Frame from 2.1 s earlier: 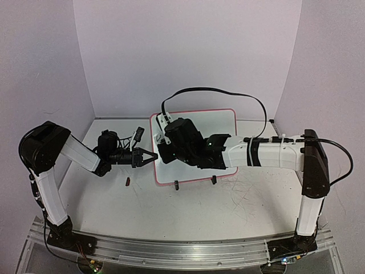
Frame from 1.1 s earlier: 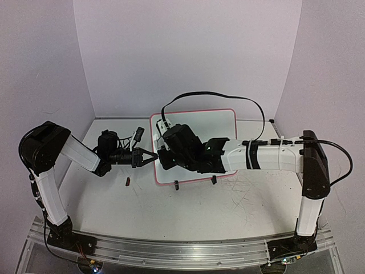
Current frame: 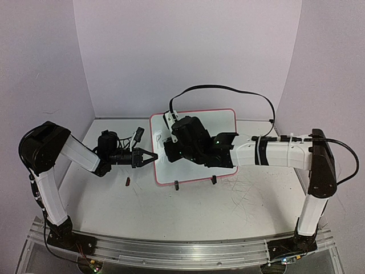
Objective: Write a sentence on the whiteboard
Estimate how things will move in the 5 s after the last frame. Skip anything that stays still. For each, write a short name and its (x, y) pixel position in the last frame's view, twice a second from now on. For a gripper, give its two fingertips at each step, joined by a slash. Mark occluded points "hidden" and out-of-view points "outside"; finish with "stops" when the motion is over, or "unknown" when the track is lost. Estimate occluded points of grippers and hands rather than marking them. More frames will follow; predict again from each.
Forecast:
whiteboard marker: (167, 142) (165, 142) (165, 143) (165, 147) (165, 147) (166, 147) (166, 146) (166, 142) (165, 142) (172, 139) (174, 138)

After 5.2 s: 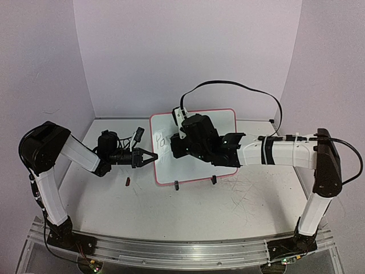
whiteboard marker: (173, 138) (172, 138) (172, 139) (172, 141) (172, 144) (172, 145) (172, 143) (171, 141) (171, 142) (172, 145) (174, 146)
robot's right gripper: (173, 139)/(175, 138) (172, 139)/(174, 138) (172, 139)/(174, 139) (172, 141)/(174, 141) (172, 145)/(174, 145) (173, 146)/(175, 146) (174, 144)/(176, 144) (174, 140)/(176, 140) (174, 140)/(176, 140) (174, 145)/(175, 145) (176, 147)/(178, 147)

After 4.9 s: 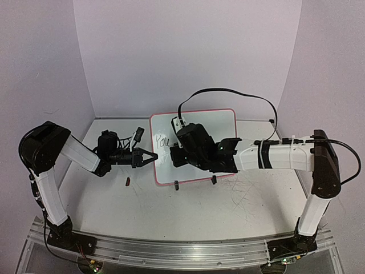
whiteboard marker: (173, 147) (179, 143) (181, 143) (182, 143) (183, 143) (184, 142) (183, 141) (179, 139) (179, 141) stops
robot's right gripper: (175, 148)/(177, 147) (179, 143)/(181, 142) (180, 142)/(182, 141) (183, 144)/(185, 144) (185, 143)/(186, 142) (186, 142)/(188, 141) (183, 141)/(185, 140) (179, 139)/(181, 138) (180, 140)/(182, 140) (181, 141)/(182, 141) (180, 144)/(182, 144)

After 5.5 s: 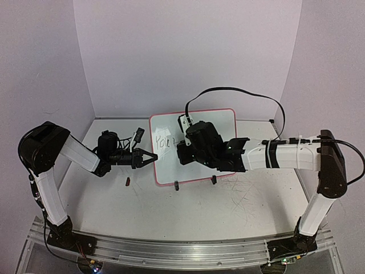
robot's right gripper: (180, 145)/(182, 145) (181, 147)/(182, 146) (179, 144)/(181, 144) (179, 142)/(181, 142) (180, 140)/(182, 139) (184, 141)/(186, 140) (185, 145)/(187, 144) (185, 146)/(187, 145) (185, 139)/(187, 139) (186, 139)/(188, 138) (186, 144)/(188, 144)

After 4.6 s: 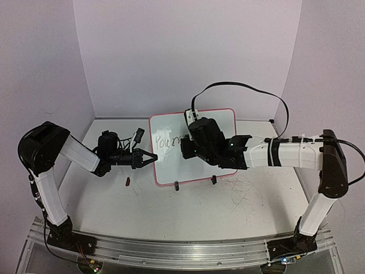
robot's right gripper: (186, 139)/(188, 138) (186, 145)/(188, 145) (187, 146)/(189, 146) (191, 139)/(193, 139) (191, 141)/(192, 141) (190, 141)/(192, 141) (190, 141)/(192, 141) (190, 140)/(192, 140) (187, 140)/(189, 139) (187, 145)/(189, 144) (188, 145)/(190, 144)

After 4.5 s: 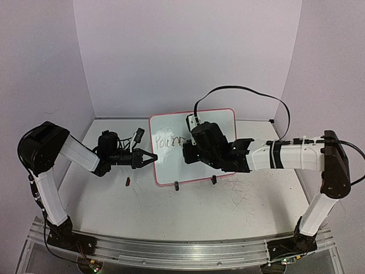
whiteboard marker: (185, 143) (186, 143) (186, 142) (186, 140) (188, 143) (194, 133) (193, 131) (193, 132) (192, 137) (192, 144) (192, 140)
robot's right gripper: (187, 145)/(189, 144) (188, 145)/(190, 144) (189, 143)/(191, 142) (190, 141)/(192, 140) (191, 144)/(193, 144) (195, 133)/(197, 133) (195, 132)/(197, 132) (194, 133)/(196, 133) (193, 139)/(195, 138) (194, 146)/(196, 146) (192, 140)/(194, 140)

